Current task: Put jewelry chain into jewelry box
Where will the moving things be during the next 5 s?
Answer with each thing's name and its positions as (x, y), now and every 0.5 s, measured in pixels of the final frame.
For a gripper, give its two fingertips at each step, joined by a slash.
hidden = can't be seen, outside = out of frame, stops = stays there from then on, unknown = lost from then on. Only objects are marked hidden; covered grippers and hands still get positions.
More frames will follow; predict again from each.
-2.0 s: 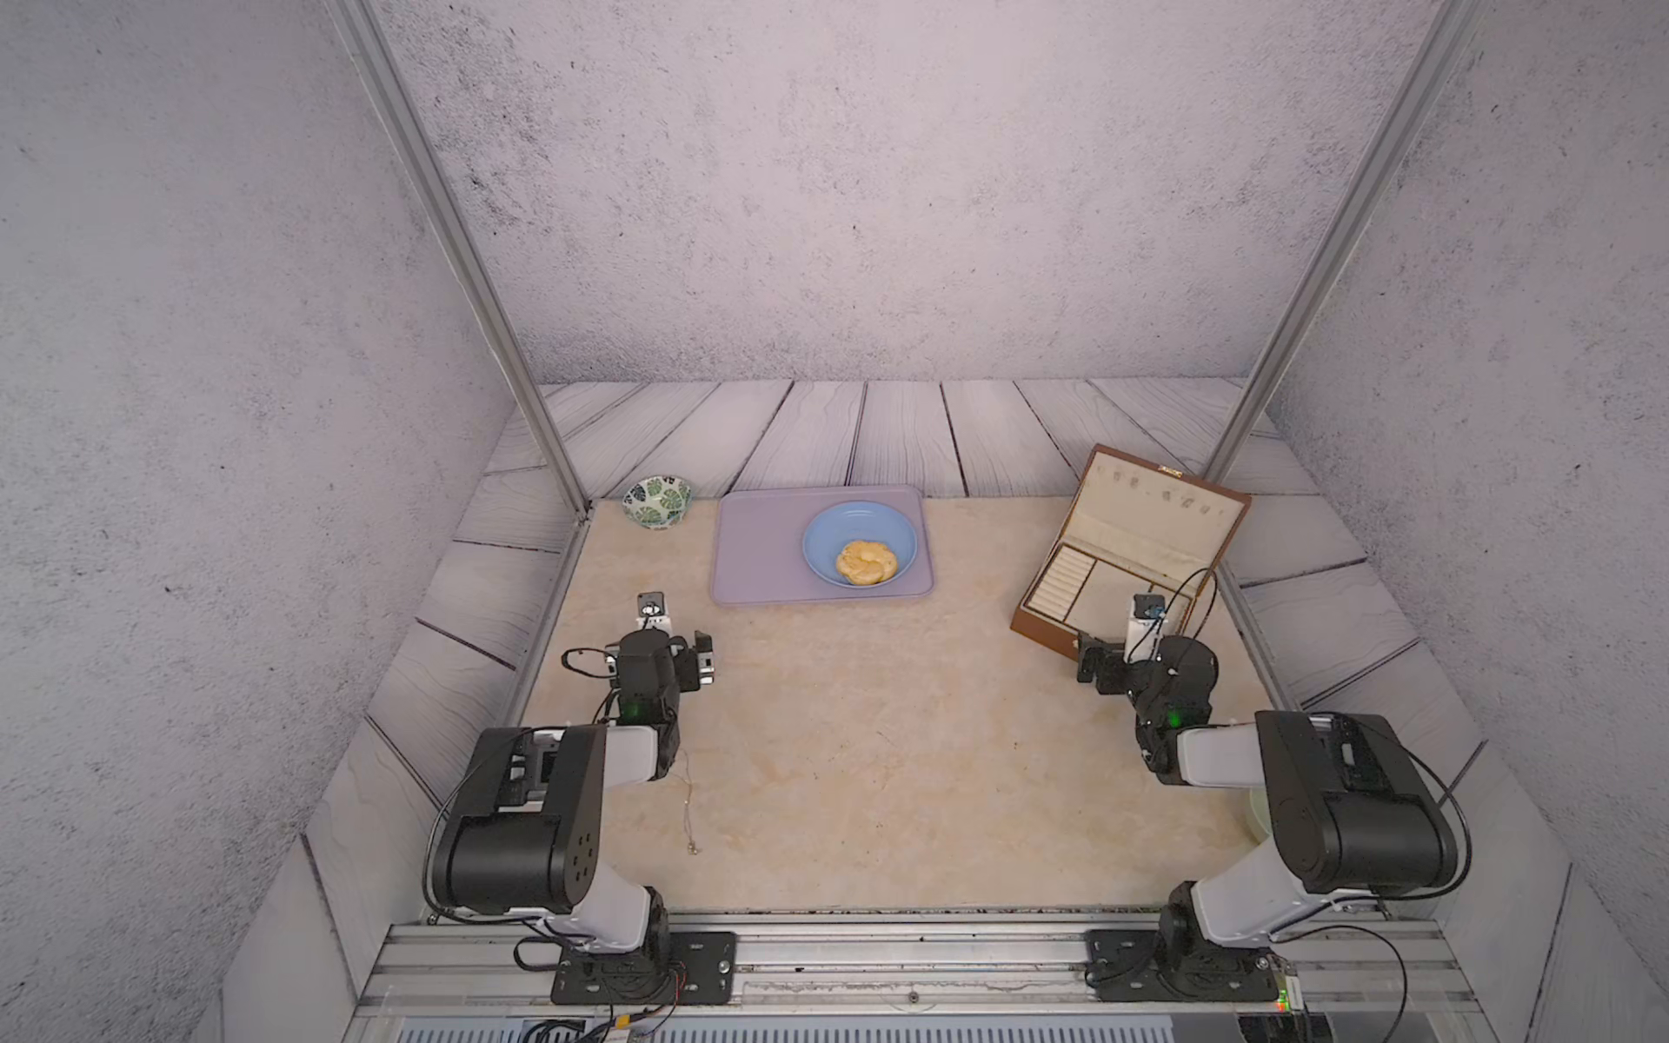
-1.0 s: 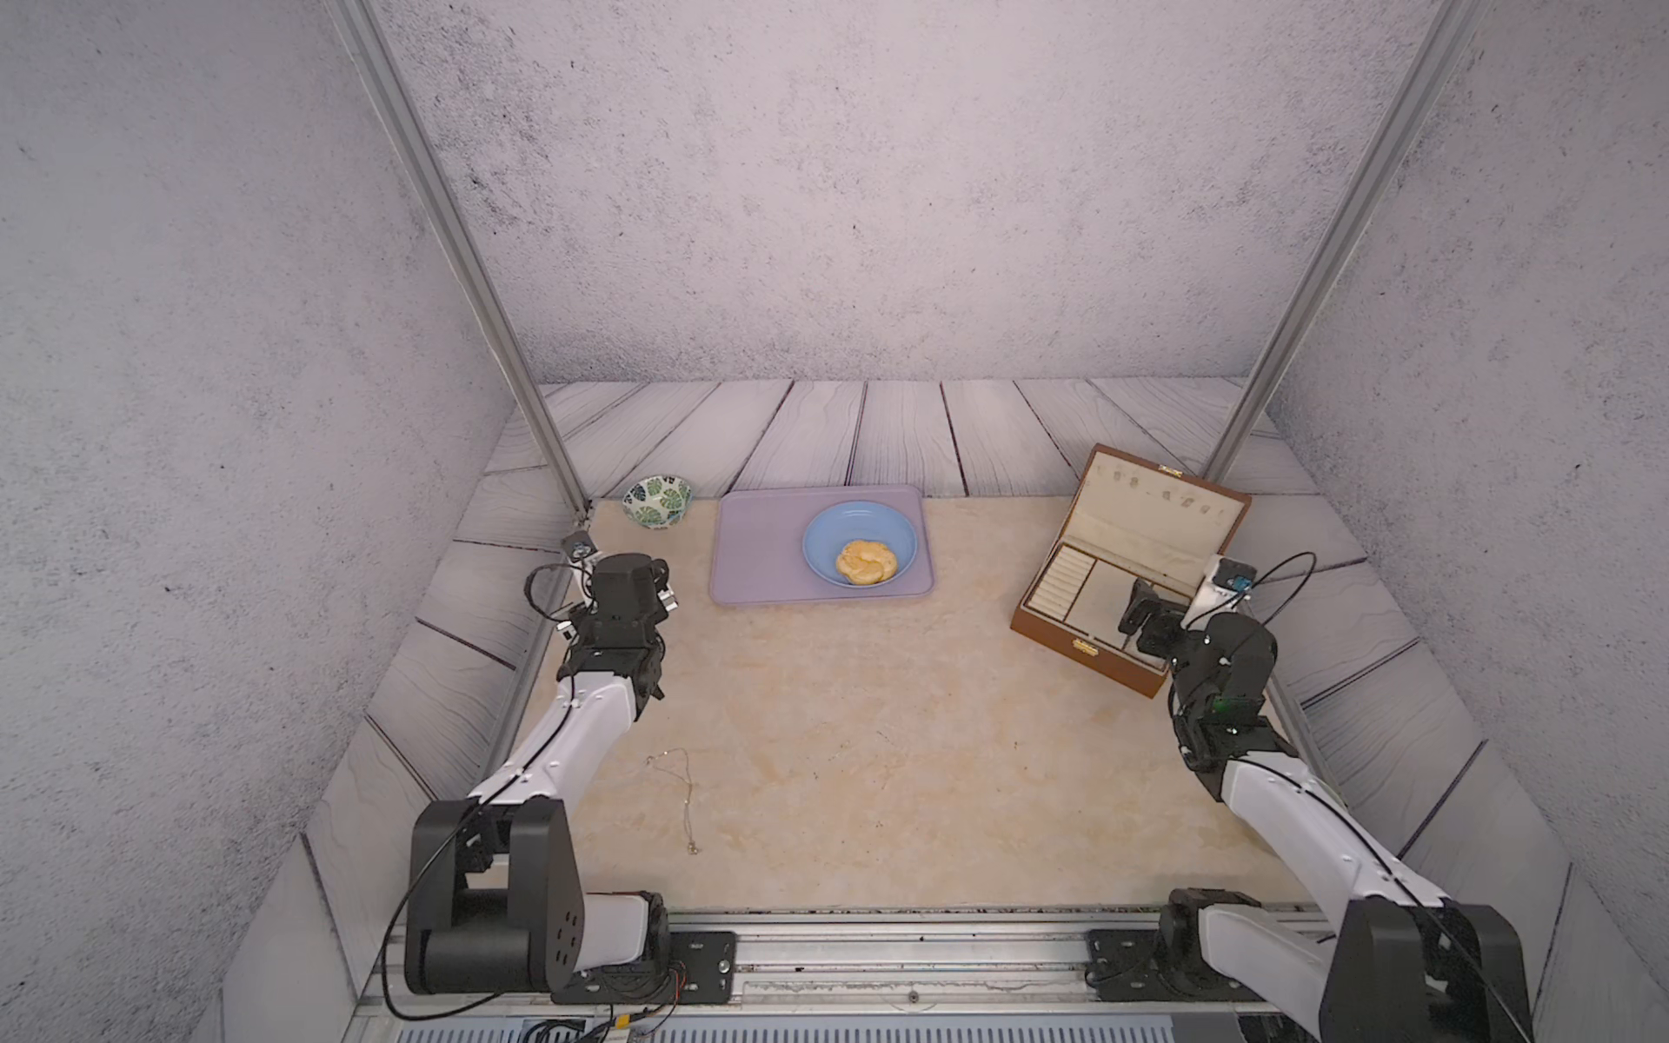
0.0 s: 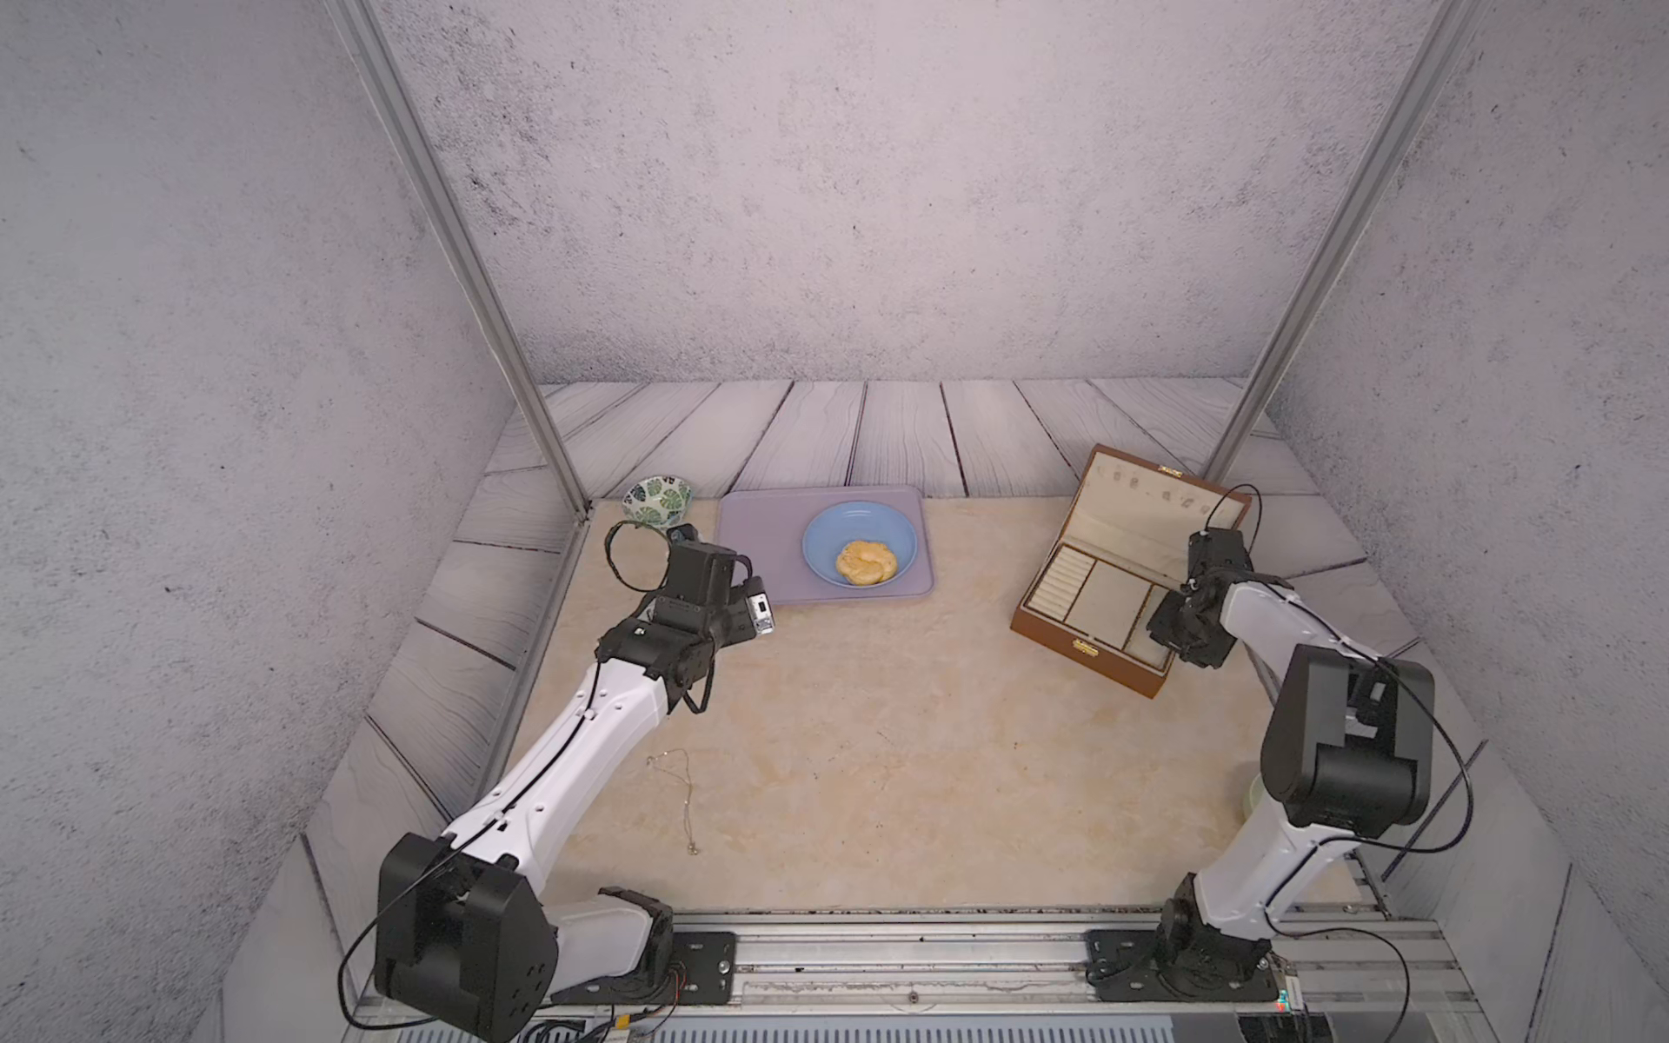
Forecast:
brown jewelry box: (1127, 571) (1073, 596) (1020, 621) (967, 643) (926, 638) (905, 644) stops
robot's left gripper: (688, 617)/(755, 598) (691, 620)/(759, 603) (699, 623)/(767, 608) (687, 637)/(758, 619) (681, 652)/(752, 634) (680, 655)/(751, 636) (657, 689)/(728, 663) (649, 793)/(699, 760) (638, 783)/(668, 756) (643, 765)/(660, 745) (641, 768)/(653, 750)
robot's right gripper: (1165, 639)/(1187, 652) (1166, 647)/(1171, 650) (1136, 678)/(1141, 680) (1035, 698)/(1041, 698) (990, 690)/(995, 690) (975, 697)/(980, 697) (961, 642)/(1008, 641) (969, 654)/(1016, 648) stops

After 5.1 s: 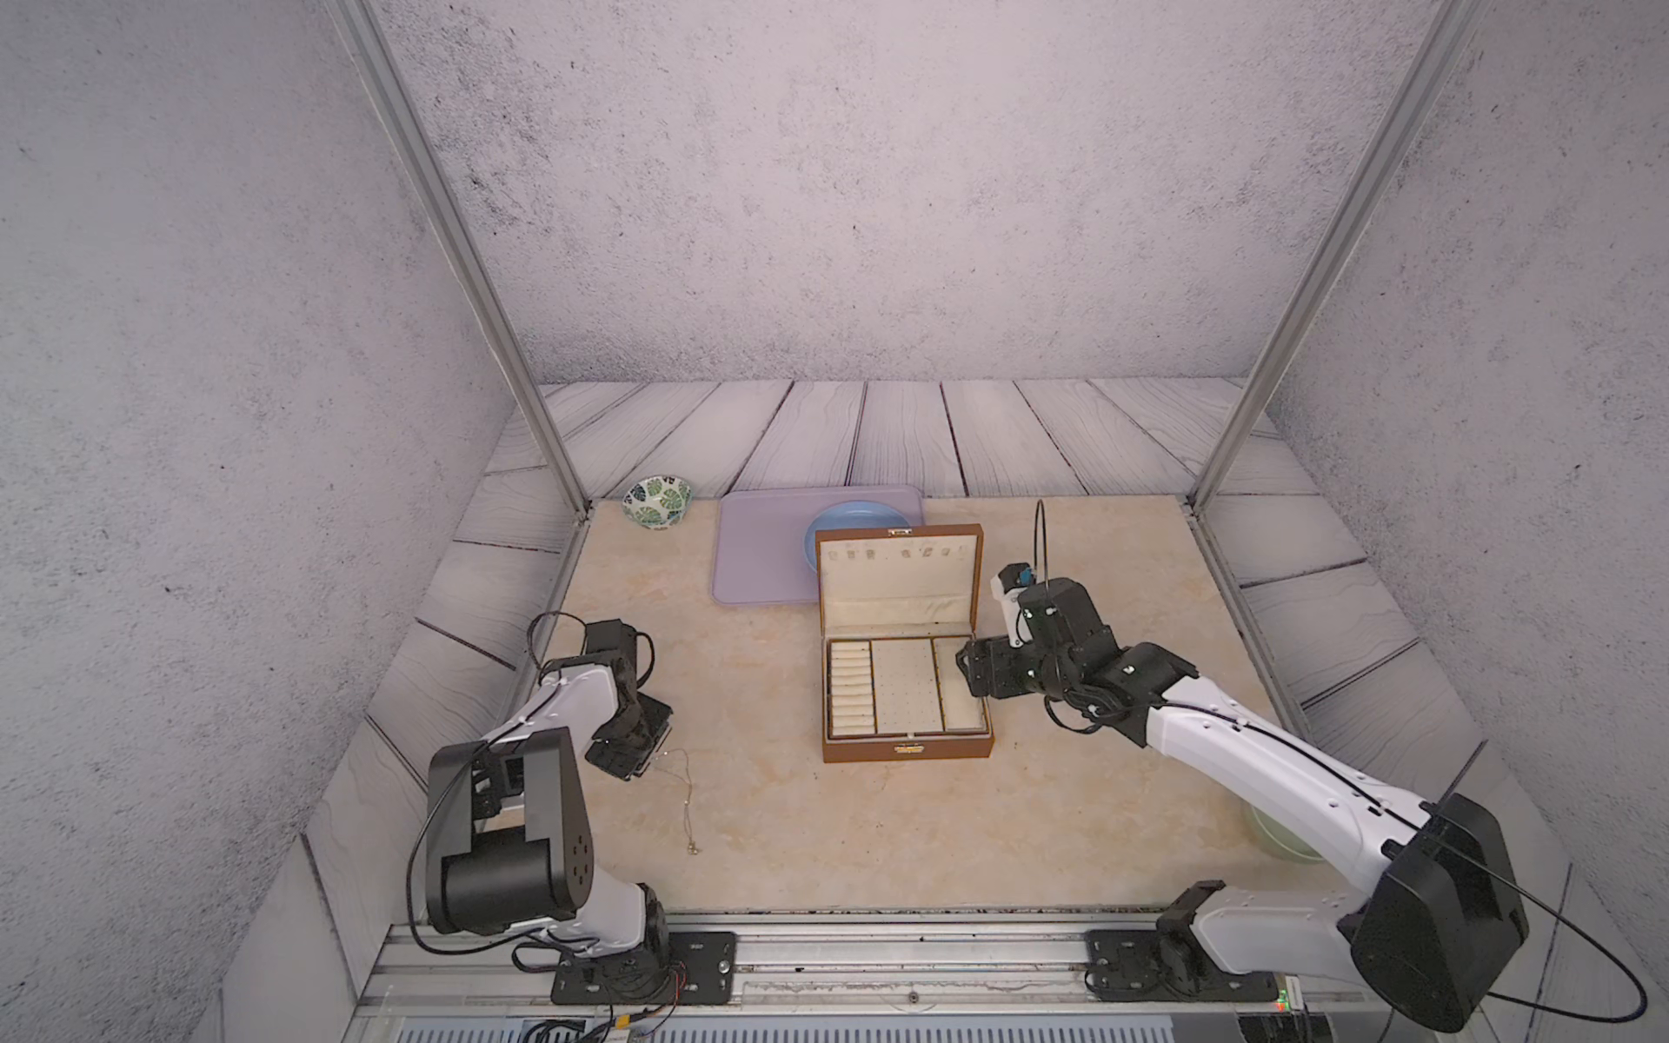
thin jewelry chain: (683, 793) (683, 793) (683, 793) (683, 793) (683, 793) (682, 793) (681, 774) (698, 670) (742, 616) (794, 576) (845, 535)
robot's left gripper: (642, 768)/(654, 751) (645, 765)/(653, 752) (642, 753)/(643, 751) (641, 759)/(652, 742) (643, 766)/(652, 755) (647, 762)/(648, 761) (643, 744)/(644, 742) (686, 642)/(687, 641) (725, 519)/(727, 518) (805, 460)/(806, 459) (831, 463)/(833, 462)
robot's right gripper: (958, 659)/(1012, 650) (954, 660)/(1016, 649) (954, 660)/(1016, 649) (954, 660)/(1016, 649) (954, 660)/(1016, 649) (954, 660)/(1016, 649) (953, 662)/(1016, 650) (950, 650)/(1010, 638) (929, 616)/(979, 599) (890, 578)/(929, 552) (856, 551)/(888, 522)

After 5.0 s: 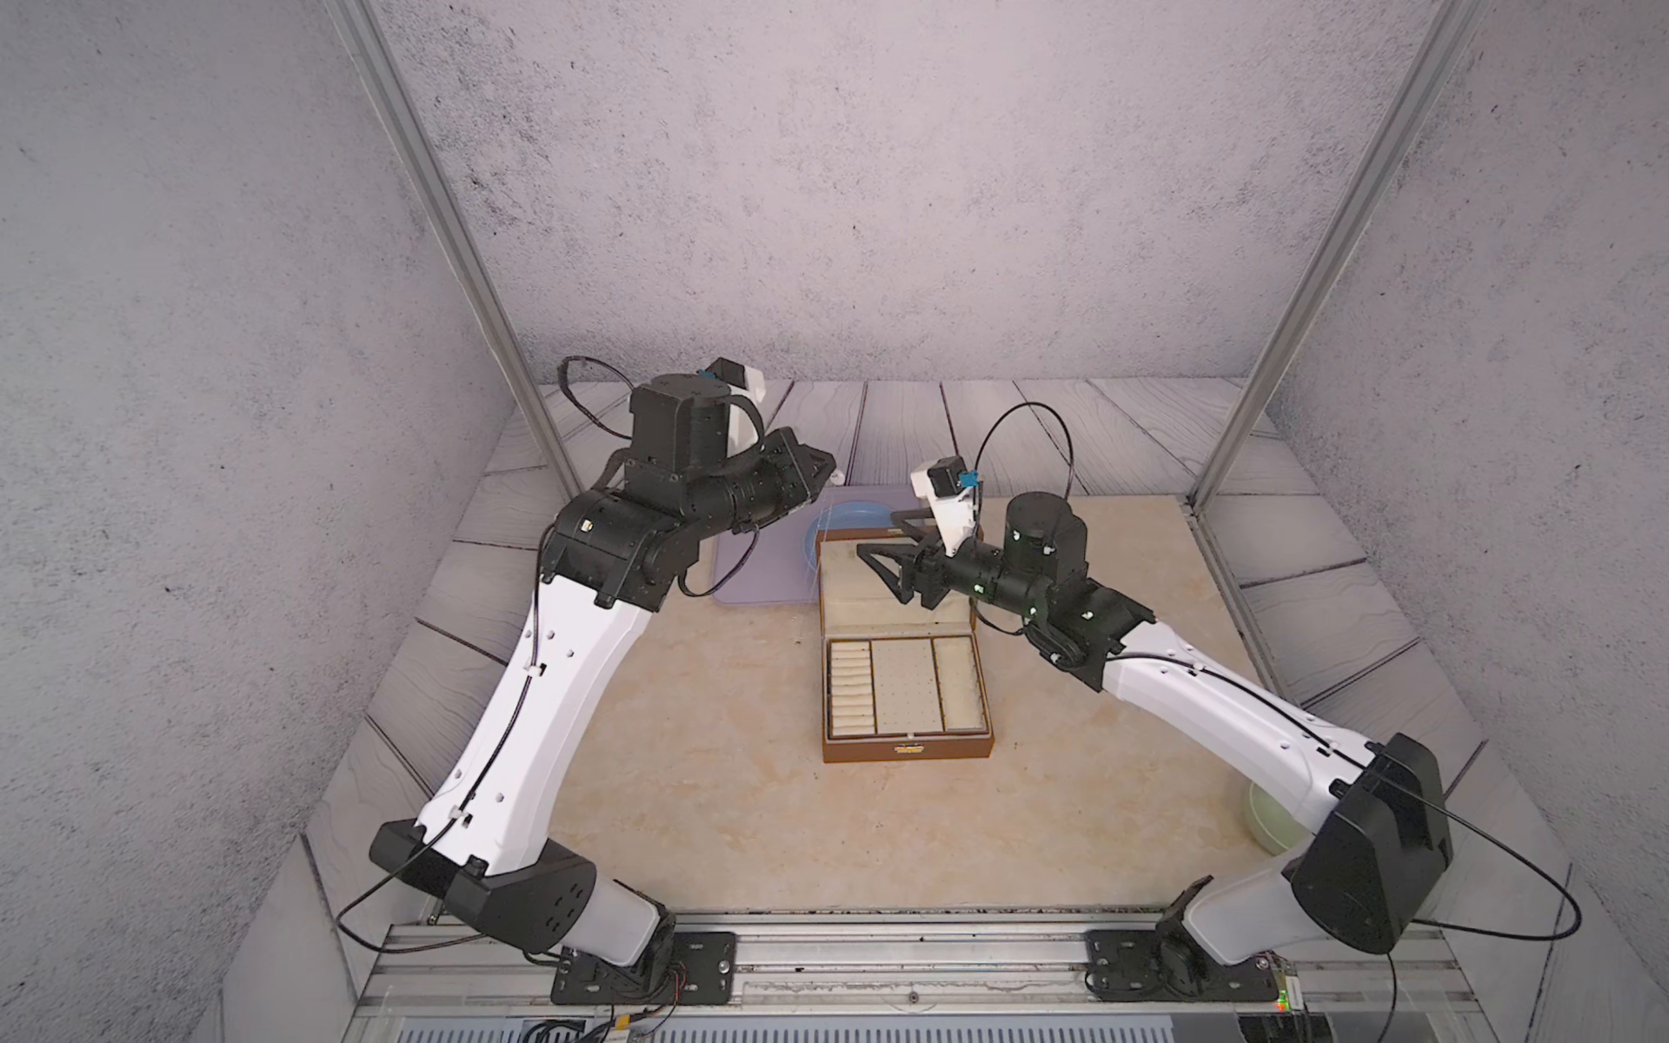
thin jewelry chain: (845, 535) (851, 538) (857, 541) (861, 542) (863, 542) (866, 541) (870, 539) (873, 536) (880, 533) (889, 576) (898, 602)
robot's left gripper: (831, 463)/(833, 462) (848, 469)/(850, 468) (854, 470)/(855, 469) (853, 470)/(855, 469) (853, 471)/(855, 470) (853, 471)/(855, 470) (853, 471)/(855, 470) (853, 470)/(855, 470) (848, 470)/(850, 469) (850, 556)/(851, 555) (854, 588)/(865, 574)
robot's right gripper: (856, 551)/(888, 522) (835, 536)/(865, 508) (841, 524)/(873, 499) (855, 535)/(883, 514) (863, 533)/(889, 513) (867, 532)/(888, 516) (867, 532)/(885, 519) (872, 529)/(878, 524) (884, 535)/(886, 535) (913, 586)/(914, 585) (921, 610)/(922, 609)

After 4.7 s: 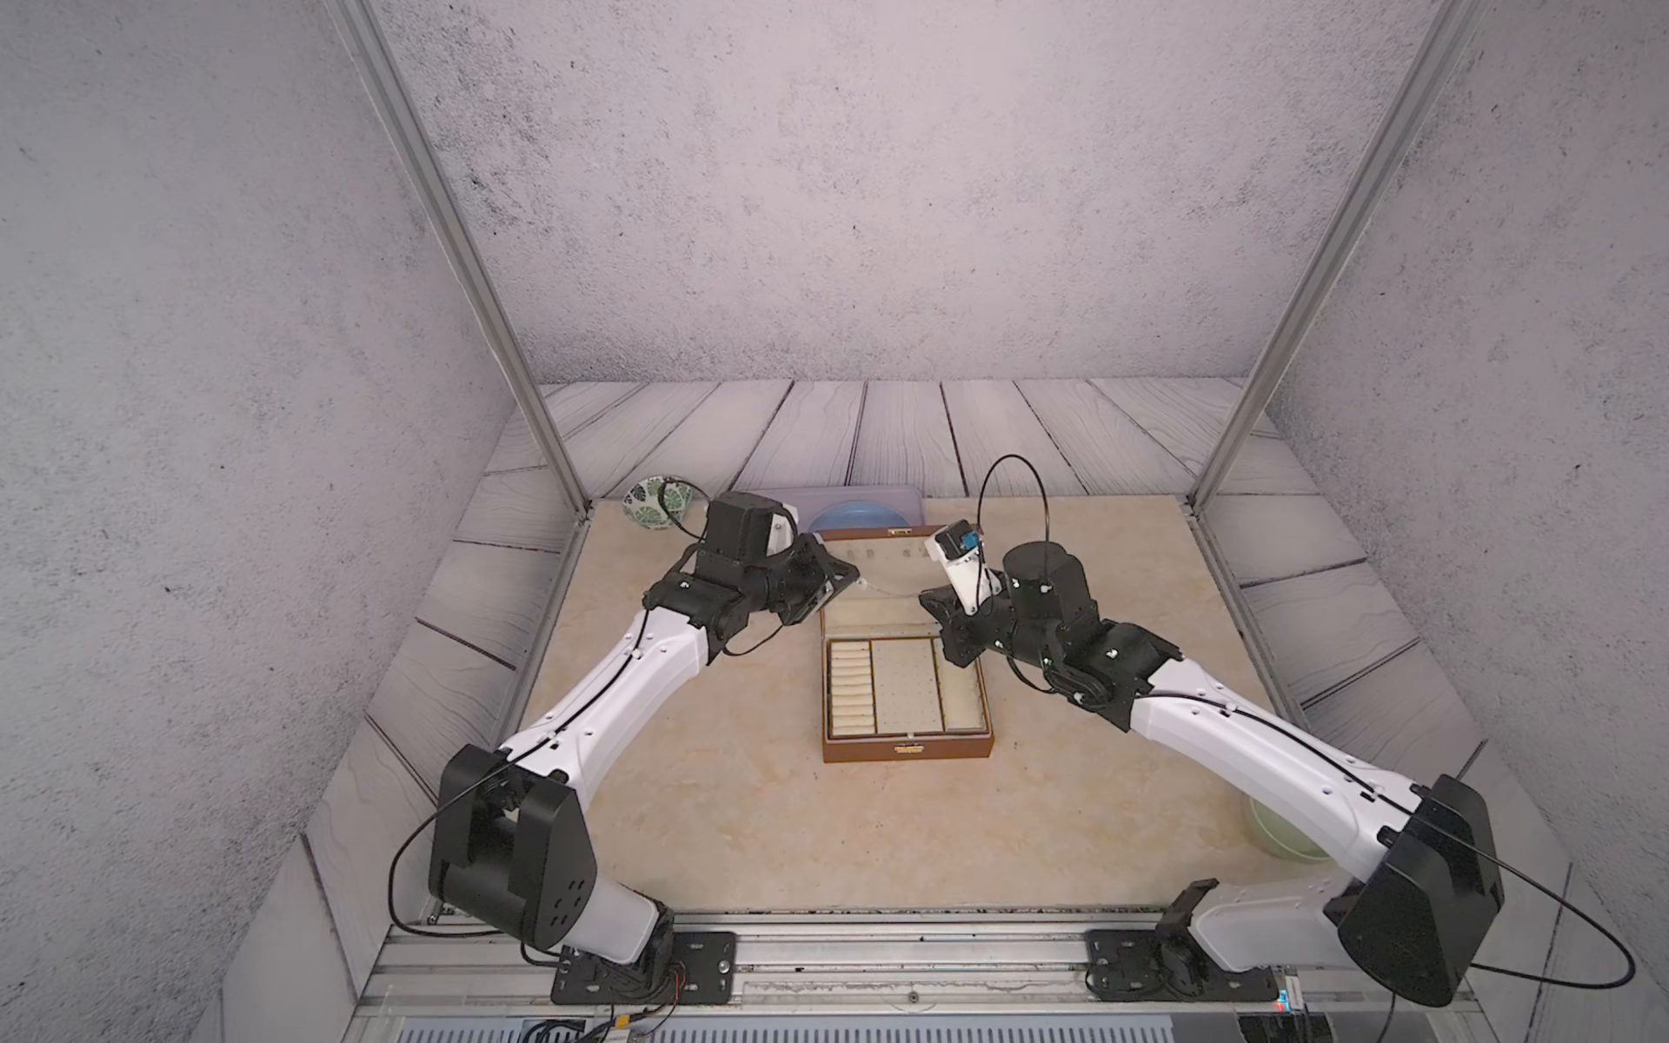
thin jewelry chain: (894, 602) (901, 602) (913, 601) (922, 599) (923, 597) (923, 598) (923, 599) (925, 605) (928, 611) stops
robot's left gripper: (855, 573)/(856, 572) (854, 586)/(866, 571) (857, 585)/(869, 567) (863, 585)/(876, 560) (859, 575)/(871, 546) (859, 580)/(871, 550) (858, 585)/(869, 558) (852, 587)/(867, 559) (853, 571)/(881, 560) (886, 588)/(908, 593) (921, 598)/(941, 609)
robot's right gripper: (921, 600)/(922, 599) (925, 608)/(926, 607) (952, 595)/(953, 594) (969, 599)/(970, 598) (970, 598)/(971, 598) (970, 597)/(971, 596) (970, 598)/(971, 597) (965, 600)/(966, 599) (945, 591)/(945, 590) stops

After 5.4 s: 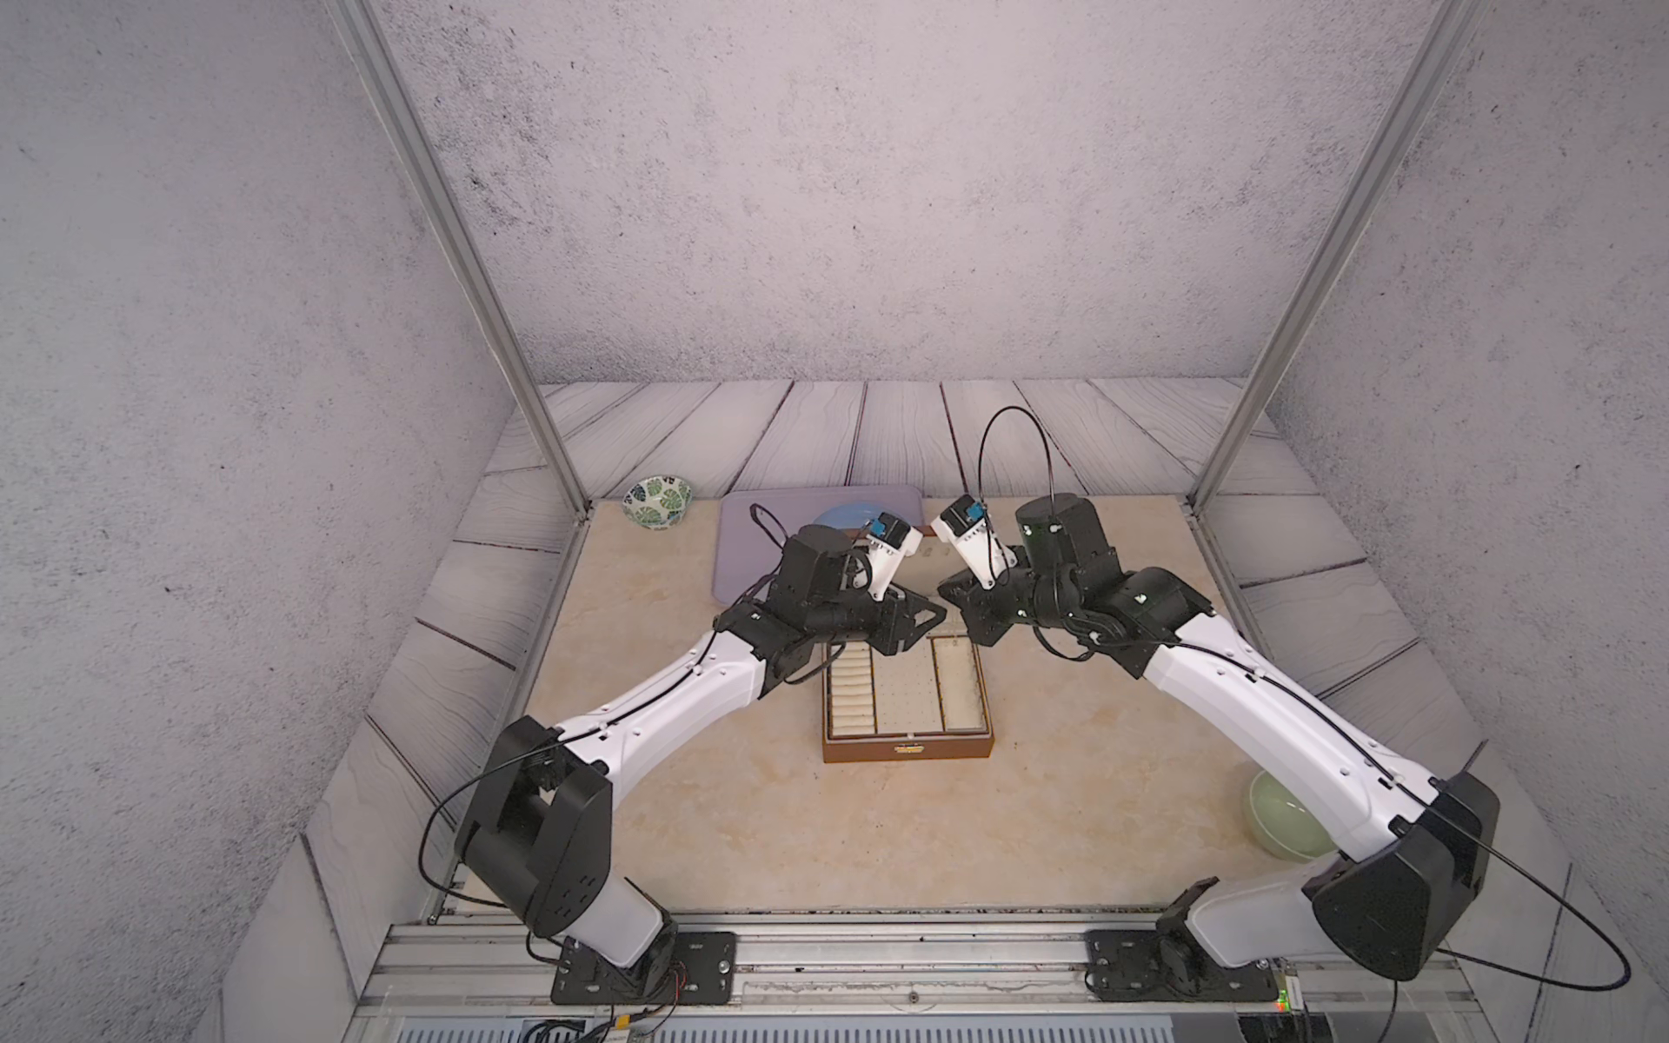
thin jewelry chain: (934, 618) (935, 618) (936, 618) (935, 617) (929, 611) (899, 597) (872, 585) stops
robot's left gripper: (927, 603)/(945, 613) (929, 601)/(944, 610) (934, 604)/(943, 610) (938, 600)/(946, 605) (932, 601)/(933, 602) (880, 593)/(881, 593) (852, 575)/(854, 575) stops
robot's right gripper: (939, 592)/(940, 591) (939, 592)/(940, 591) (940, 591)/(941, 590) (940, 590)/(941, 589) (943, 593)/(943, 592) (909, 589)/(910, 589) (877, 569)/(878, 569) stops

